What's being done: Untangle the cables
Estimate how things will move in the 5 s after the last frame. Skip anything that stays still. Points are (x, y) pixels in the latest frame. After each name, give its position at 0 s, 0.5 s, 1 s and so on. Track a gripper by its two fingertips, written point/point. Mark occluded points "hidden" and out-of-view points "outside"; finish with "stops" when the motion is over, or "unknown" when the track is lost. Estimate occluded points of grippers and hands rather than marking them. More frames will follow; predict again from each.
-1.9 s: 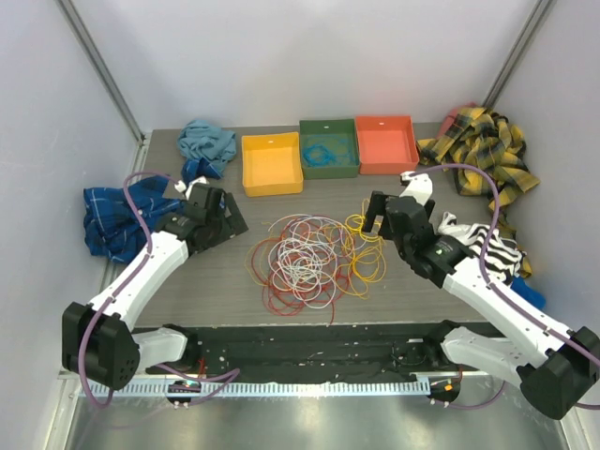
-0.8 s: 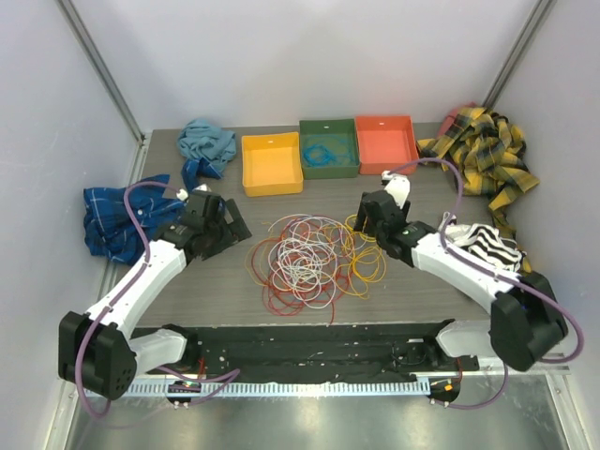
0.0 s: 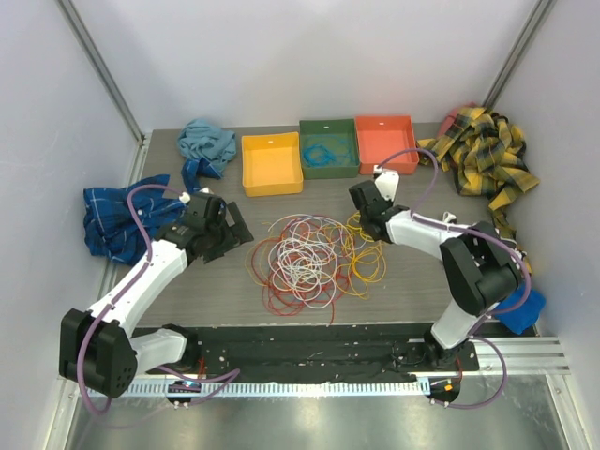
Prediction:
bright yellow cable: (365, 225) (369, 222) (368, 223) (367, 224) (369, 223) (350, 178) (338, 175) (331, 188) (329, 190) (327, 194) (323, 211)
robot's left gripper: (223, 252)/(251, 237) (228, 253)/(255, 238) (229, 257)/(257, 242) (231, 260)/(258, 245) (231, 263)/(258, 248) (233, 259)/(260, 244) (260, 218)/(279, 205) (316, 220)/(337, 221) (319, 212)/(333, 213) (325, 213)/(325, 214) (311, 221)/(312, 221)
robot's right gripper: (376, 216)/(376, 216) (374, 132)/(401, 141) (364, 214)/(388, 216) (366, 218)/(383, 219) (378, 208)/(379, 208) (369, 169)/(369, 169) (357, 158)/(357, 158) (345, 177)/(345, 177) (342, 180)/(342, 180) (344, 179)/(344, 179) (334, 187)/(353, 189)

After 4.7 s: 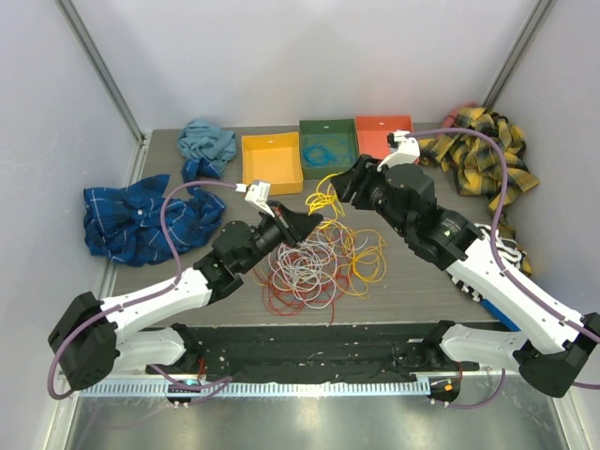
bright yellow cable: (324, 200) (323, 218) (322, 233) (325, 221) (310, 180) (260, 132) (263, 114) (267, 130) (264, 156) (262, 166) (262, 166)
robot's left gripper: (320, 215)/(320, 215) (310, 217)/(310, 217) (312, 201)/(313, 201) (317, 181)/(317, 181) (320, 133)/(321, 133) (241, 67)/(241, 67) (254, 65)/(254, 65) (263, 122)/(268, 121) (247, 131)/(276, 120) (269, 226)/(301, 221) (248, 244)/(279, 237)
robot's right gripper: (334, 179)/(351, 181) (333, 201)/(351, 202) (335, 212)/(351, 212) (332, 221)/(348, 219) (334, 225)/(350, 222) (363, 217)/(379, 216) (361, 221)/(379, 219) (360, 222)/(378, 221) (362, 220)/(381, 220) (356, 238)/(377, 241) (349, 246)/(368, 252)

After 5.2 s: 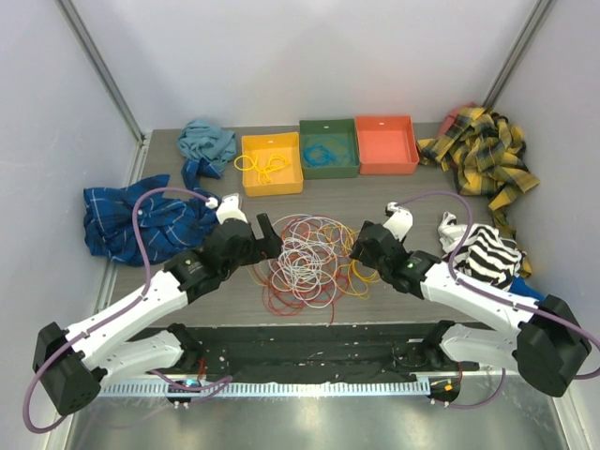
thin yellow cable: (362, 262) (362, 260) (362, 245) (360, 235) (359, 228) (360, 230) (355, 190) (298, 93) (274, 65) (280, 82) (278, 103)
robot's left gripper: (250, 246)/(281, 240) (252, 249)/(283, 242) (258, 241)/(288, 235) (292, 203)/(320, 202) (314, 204)/(339, 209) (333, 205)/(344, 208) (341, 169)/(341, 169) (263, 5)/(263, 5) (248, 30)/(248, 30) (252, 53)/(252, 53) (244, 57)/(244, 57)
robot's right gripper: (356, 246)/(375, 253) (374, 239)/(384, 244) (379, 197)/(379, 197) (373, 179)/(373, 179) (379, 180)/(379, 180) (378, 183)/(378, 183) (372, 184)/(393, 190) (390, 192)/(413, 198) (392, 201)/(417, 207) (388, 207)/(414, 211) (386, 208)/(412, 212)

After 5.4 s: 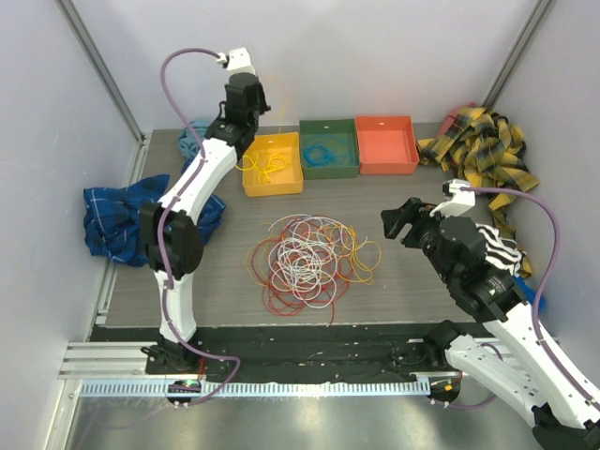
thin yellow cable: (277, 120) (272, 157) stops
thin yellow cable: (357, 258) (357, 258) (357, 258) (357, 258) (357, 258) (360, 246) (369, 213) (376, 204) (374, 219) (372, 225) (369, 227)
robot's left gripper: (255, 94)/(257, 94) (233, 115)/(266, 106) (273, 215)/(306, 213) (252, 231)/(285, 228) (253, 236)/(286, 233) (256, 235)/(288, 233) (272, 216)/(304, 214) (296, 182)/(325, 185) (302, 175)/(329, 189) (352, 201)/(365, 221) (375, 228)/(378, 242)
robot's right gripper: (383, 212)/(409, 216) (380, 211)/(406, 215) (360, 246)/(383, 252) (367, 242)/(386, 248) (374, 250)/(392, 254) (380, 245)/(380, 245) (403, 156)/(403, 156) (400, 164)/(400, 164) (392, 173)/(392, 173) (384, 176)/(384, 176) (378, 180)/(378, 180)

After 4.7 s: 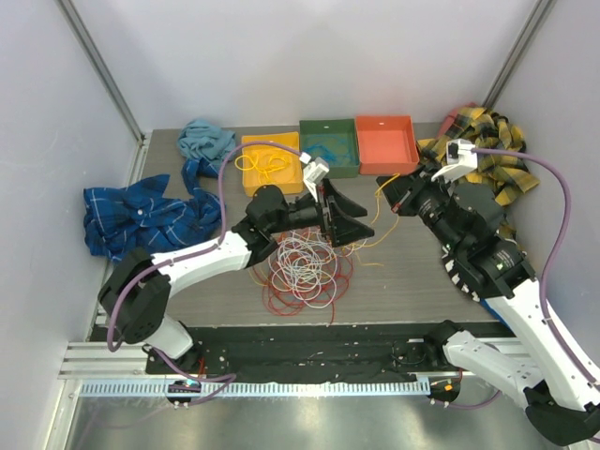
thin yellow cable: (373, 227) (365, 228) (326, 173) (272, 98) (264, 151) (267, 164) stops
robot's left gripper: (368, 213)/(375, 232) (381, 237)/(381, 237) (342, 160)/(342, 160) (286, 66)/(287, 66) (275, 119)/(275, 119) (262, 137)/(286, 130) (222, 129)/(253, 120) (232, 206)/(266, 199) (220, 238)/(252, 228) (211, 241)/(244, 229) (213, 242)/(245, 231)
robot's right gripper: (381, 178)/(381, 178) (376, 181)/(376, 181) (379, 179)/(408, 185) (389, 193)/(419, 199) (387, 201)/(419, 206) (380, 206)/(412, 210) (374, 207)/(405, 211) (354, 234)/(380, 238) (299, 258)/(319, 252) (287, 259)/(293, 257) (307, 177)/(307, 177)

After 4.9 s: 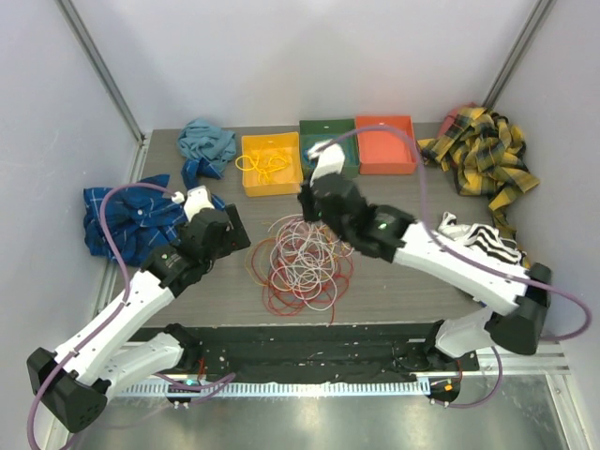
white cable: (305, 254) (340, 228) (359, 212) (345, 216) (348, 227) (340, 228) (348, 225) (349, 226) (349, 227) (343, 229) (324, 214)
robot's left gripper: (211, 242)/(244, 231) (223, 240)/(255, 230) (251, 229)/(281, 221) (309, 209)/(331, 222) (320, 197)/(340, 215) (332, 222)/(351, 241) (295, 211)/(321, 213) (322, 207)/(342, 208) (341, 221)/(354, 227) (349, 231)/(349, 231) (310, 168)/(310, 168)
robot's right gripper: (302, 196)/(302, 196) (370, 143)/(370, 143) (421, 149)/(421, 149) (395, 156)/(395, 156) (395, 157)/(395, 157) (383, 166)/(383, 166) (399, 160)/(399, 160) (401, 162)/(401, 162) (398, 164)/(398, 164) (395, 166)/(395, 166) (363, 208)/(390, 207)

